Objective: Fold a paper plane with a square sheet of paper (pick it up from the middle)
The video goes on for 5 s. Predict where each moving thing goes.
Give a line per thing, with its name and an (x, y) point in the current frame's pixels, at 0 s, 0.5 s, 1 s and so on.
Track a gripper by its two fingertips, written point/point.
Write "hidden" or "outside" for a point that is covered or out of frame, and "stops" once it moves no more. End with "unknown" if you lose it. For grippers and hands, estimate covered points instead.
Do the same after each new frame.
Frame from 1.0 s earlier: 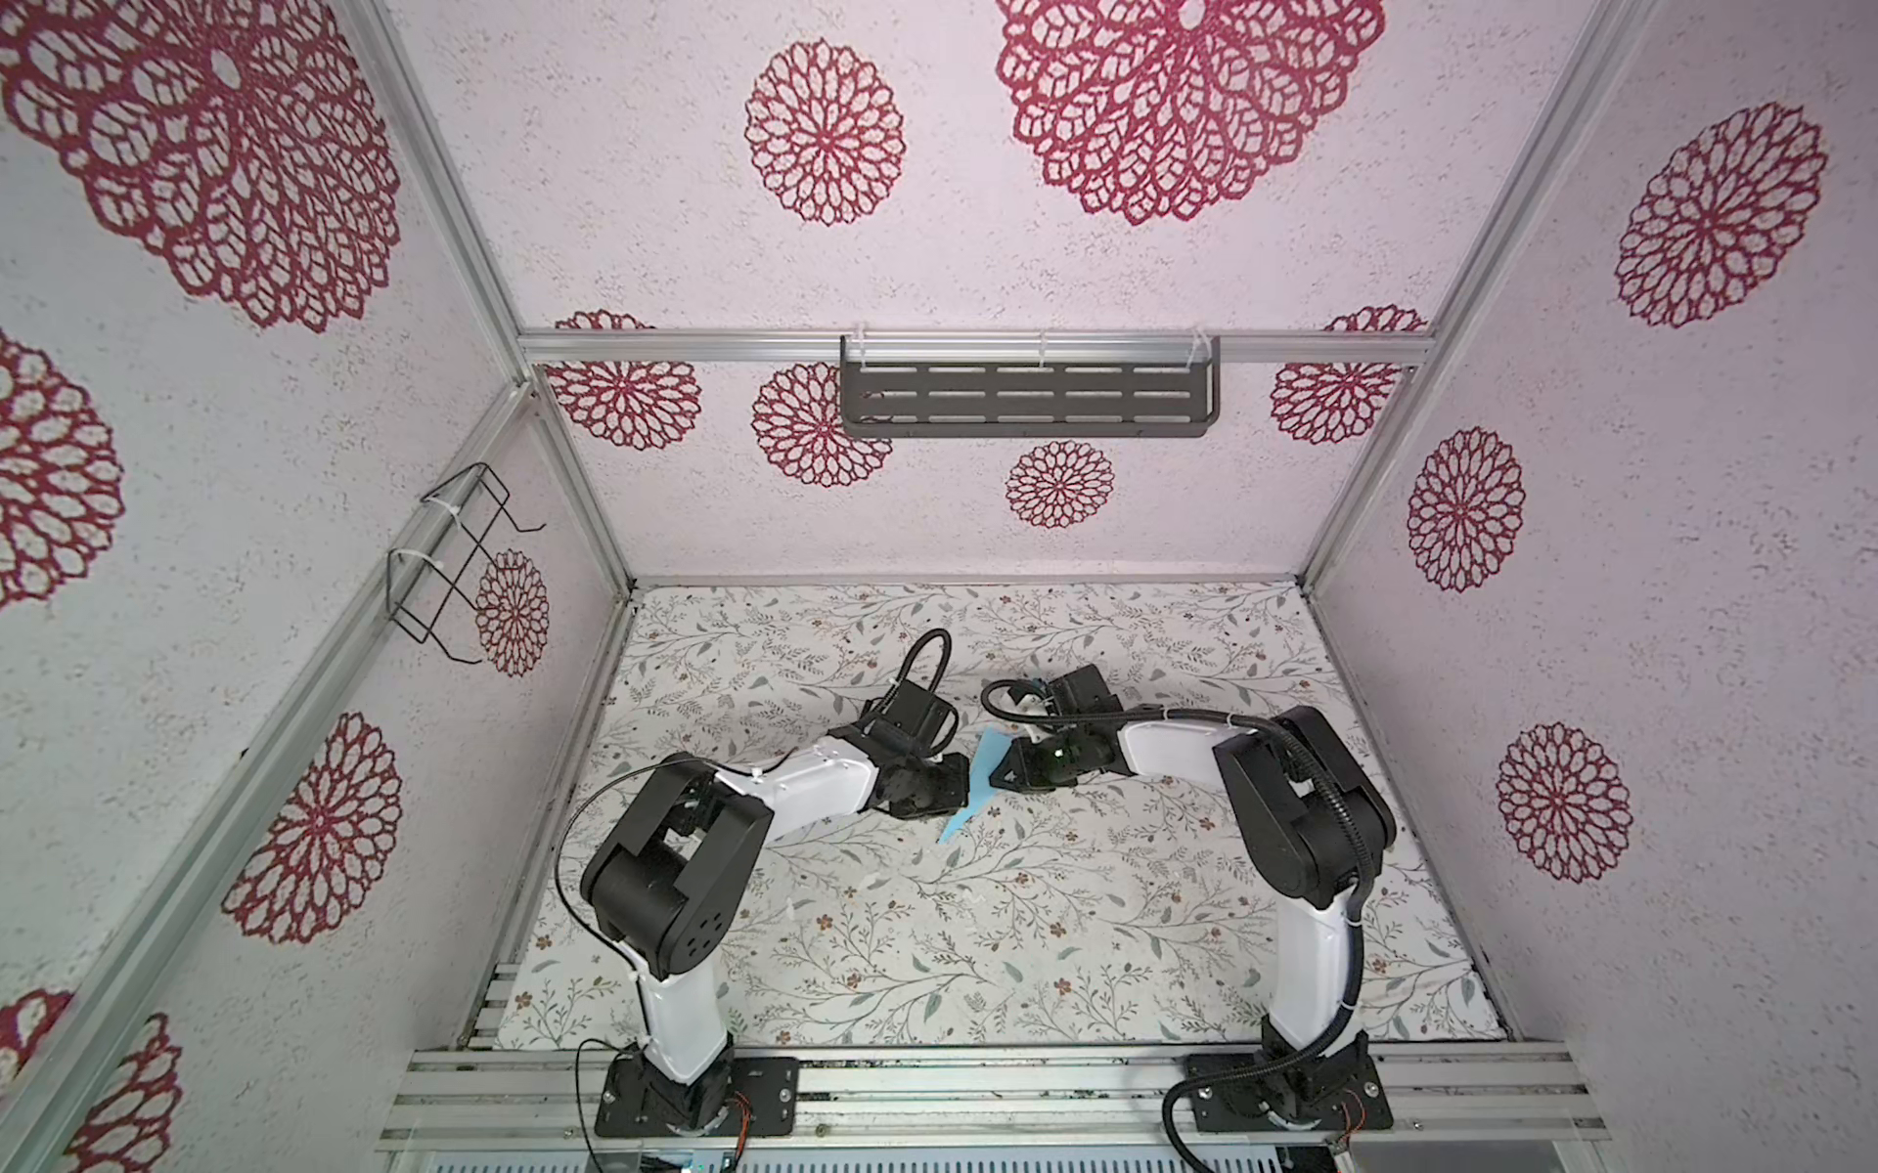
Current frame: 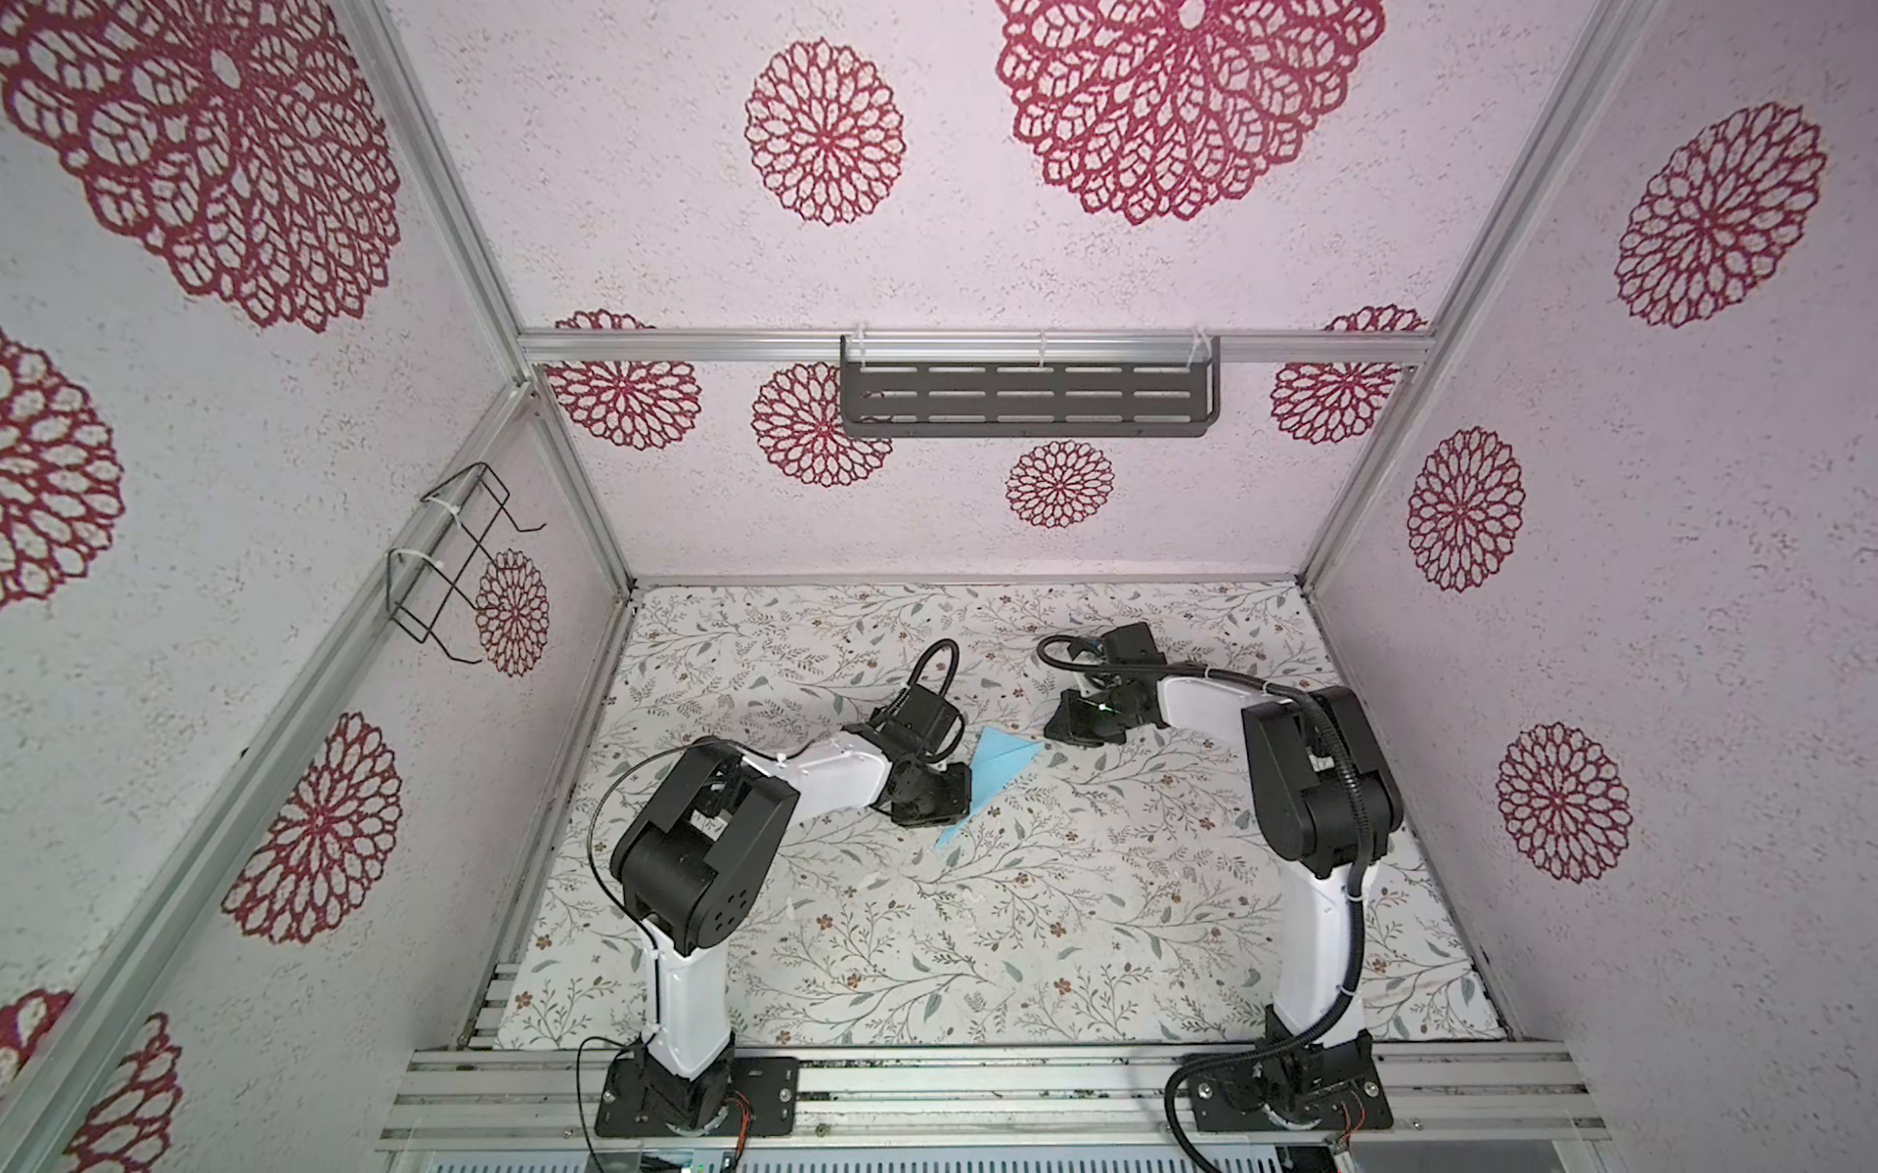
light blue paper plane: (989, 771) (992, 768) (992, 768) (992, 768) (992, 768) (980, 780) (927, 768) (937, 779) (942, 786) (939, 787) (913, 791)
robot's left gripper: (963, 813)/(963, 813) (900, 728)/(939, 719) (742, 738)/(812, 712) (730, 751)/(801, 723) (731, 753)/(803, 725) (749, 756)/(818, 730) (831, 755)/(884, 729) (902, 801)/(937, 780) (924, 815)/(953, 799) (939, 814)/(951, 808) (913, 800)/(915, 799)
robot's right gripper: (1044, 733)/(1049, 734) (1041, 710)/(1077, 712) (981, 757)/(1030, 771) (976, 755)/(1009, 773) (998, 772)/(1015, 783) (1000, 776)/(1002, 777) (950, 762)/(951, 763) (961, 779)/(962, 780) (960, 781)/(961, 782) (960, 781)/(961, 782) (981, 744)/(1019, 756)

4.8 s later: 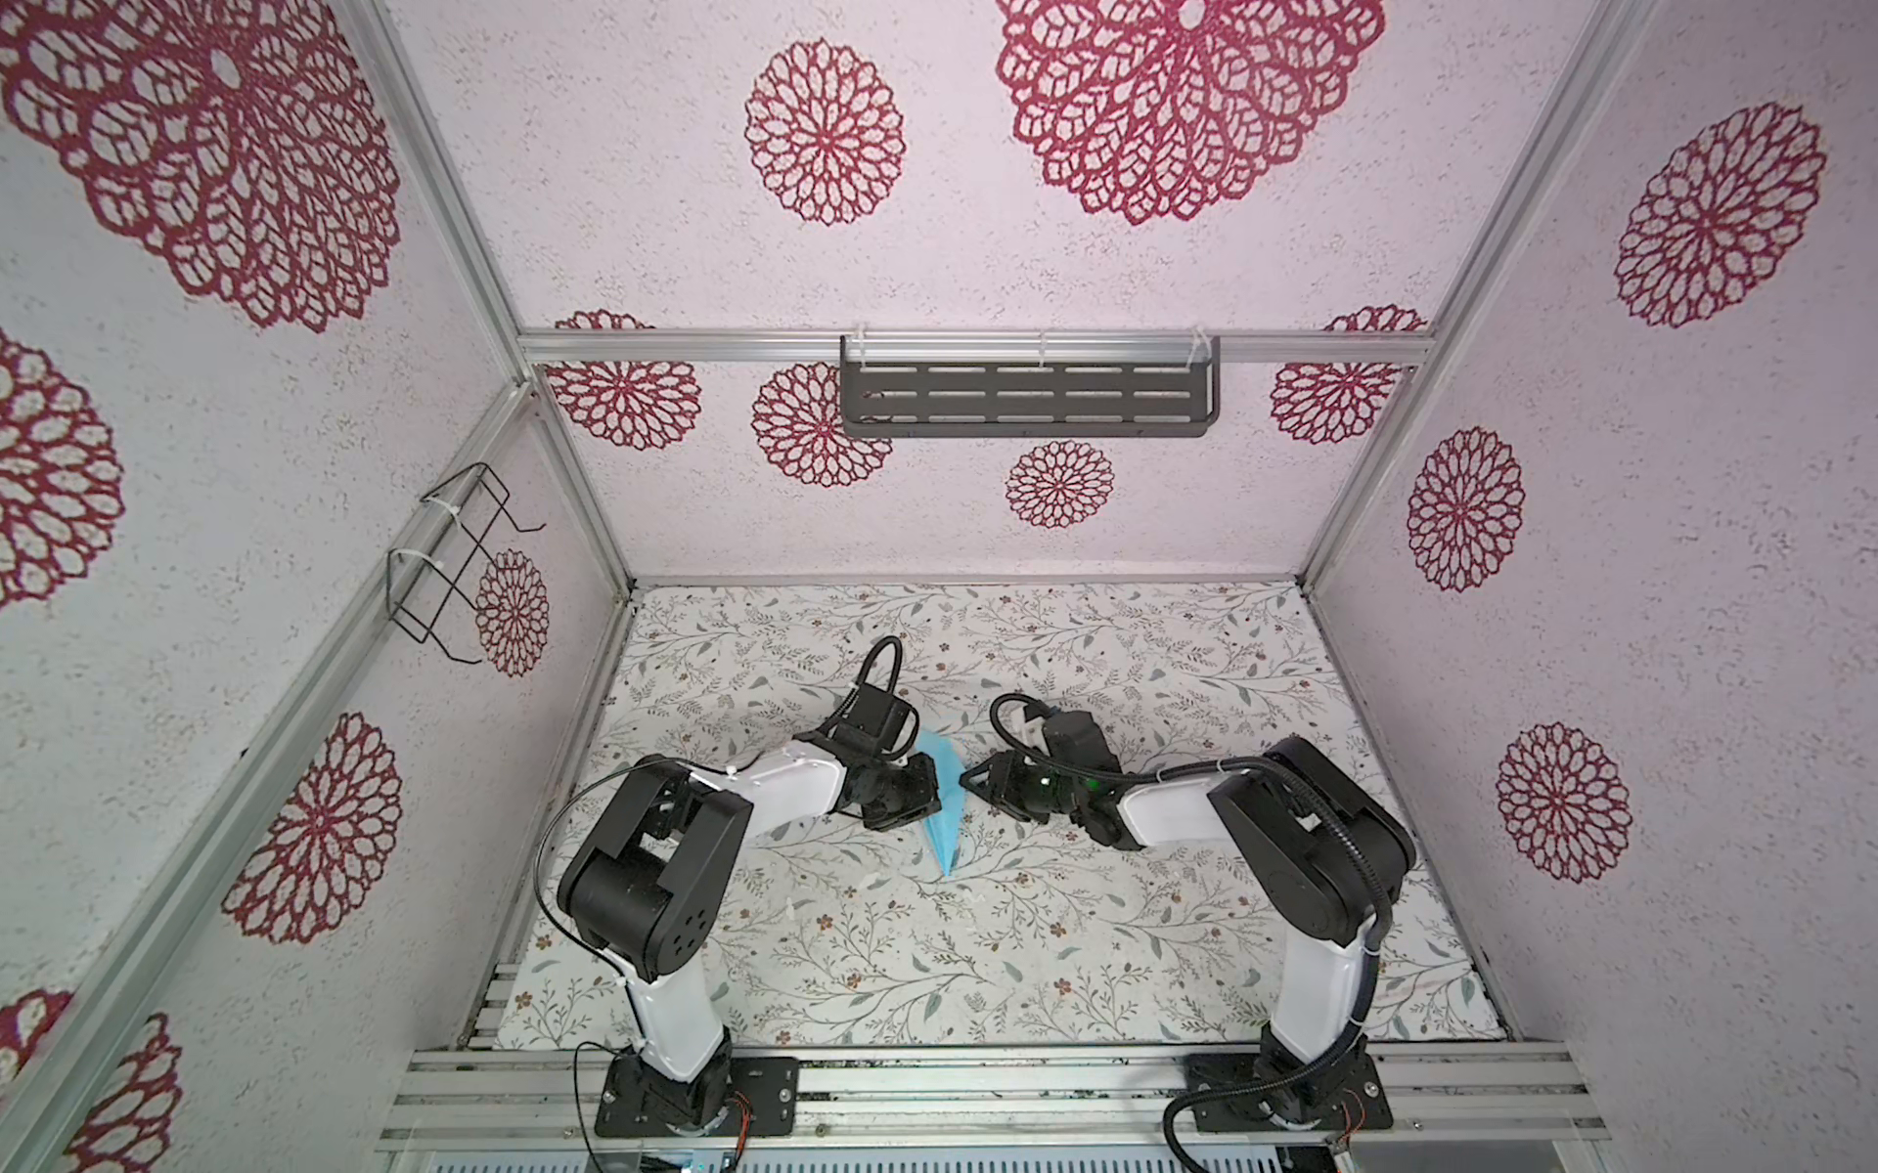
light blue paper plane: (936, 789) (883, 795) (882, 791) (881, 787) (916, 739) (929, 727) stops
robot's left gripper: (939, 808)/(941, 807) (881, 802)/(886, 802) (866, 825)/(881, 824) (871, 815)/(875, 815) (916, 747)/(919, 746) (923, 746)/(937, 745) (918, 749)/(938, 747) (815, 670)/(881, 655) (592, 782)/(668, 740) (629, 756)/(705, 734) (653, 728)/(724, 713)
robot's right gripper: (961, 779)/(976, 788) (1013, 717)/(1058, 728) (1025, 727)/(1070, 740) (1030, 729)/(1074, 743) (1075, 700)/(1137, 715) (1094, 719)/(1157, 735) (1091, 718)/(1154, 734) (1141, 661)/(1213, 675) (1234, 747)/(1313, 766) (1215, 746)/(1290, 755) (1203, 745)/(1275, 750)

